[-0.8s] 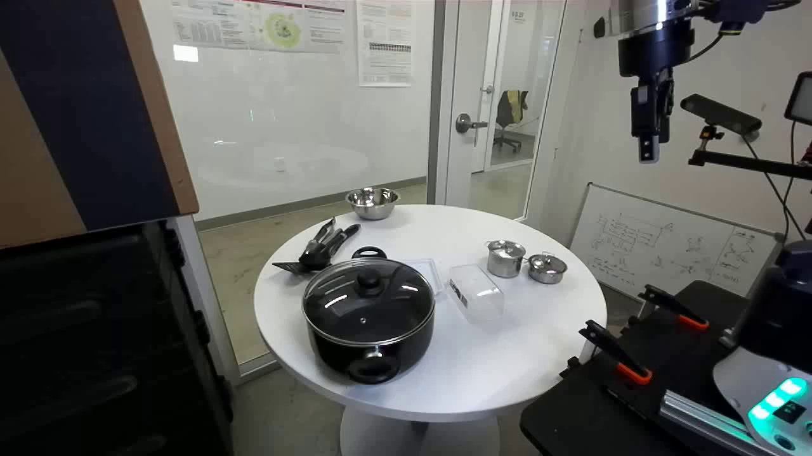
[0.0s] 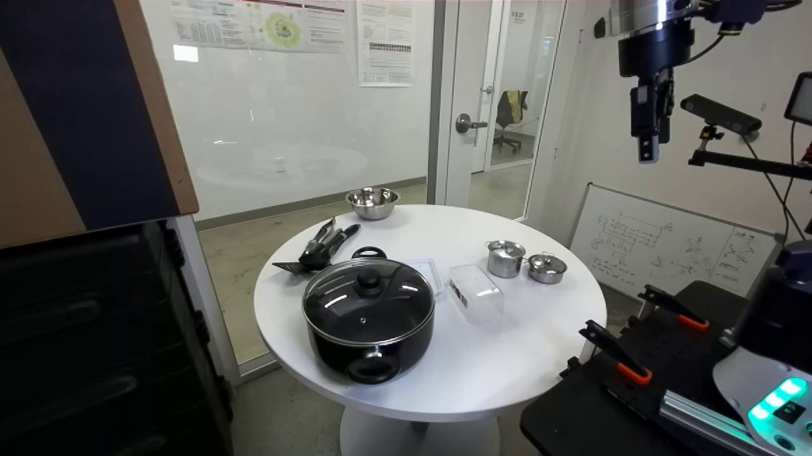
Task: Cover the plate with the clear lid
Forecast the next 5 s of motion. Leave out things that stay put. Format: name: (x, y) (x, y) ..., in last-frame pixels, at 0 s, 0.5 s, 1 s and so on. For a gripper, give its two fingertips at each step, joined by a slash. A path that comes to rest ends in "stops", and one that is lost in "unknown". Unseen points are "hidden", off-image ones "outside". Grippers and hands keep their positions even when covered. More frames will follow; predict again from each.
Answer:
gripper: (659, 141)/(647, 160) (619, 161)/(587, 173) (568, 187)/(537, 198) (533, 215)/(500, 226) (525, 217)/(490, 227) (514, 241)/(481, 253) (503, 258)/(471, 270) (494, 268)/(463, 279) (491, 270)/(460, 282) (491, 273)/(460, 286) (491, 276)/(460, 289)

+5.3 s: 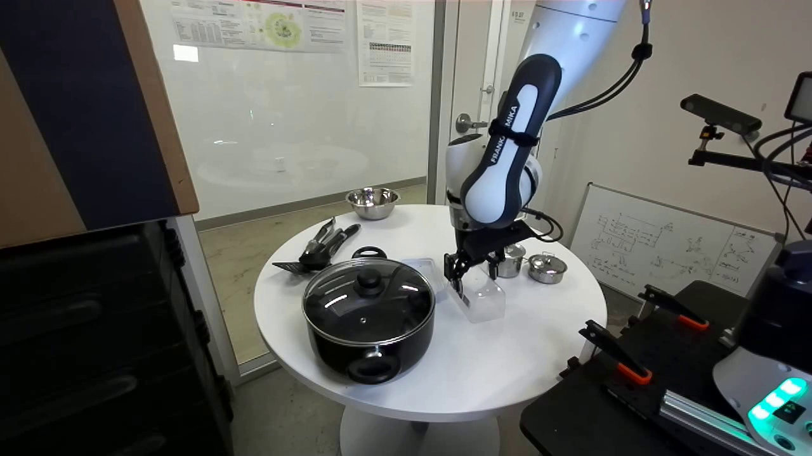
clear plastic lid: (477, 293) (474, 292) (472, 282) (460, 275) (448, 268) (436, 261) (429, 266) (423, 268) stops
gripper: (491, 279)/(460, 291) (488, 280)/(460, 291) (486, 268)/(457, 276) (483, 243)/(453, 250) (466, 243)/(436, 249) (450, 249)/(419, 253) (443, 255)/(413, 259) (437, 256)/(407, 260) (436, 257)/(406, 262) (436, 256)/(403, 260) (429, 250)/(396, 254)

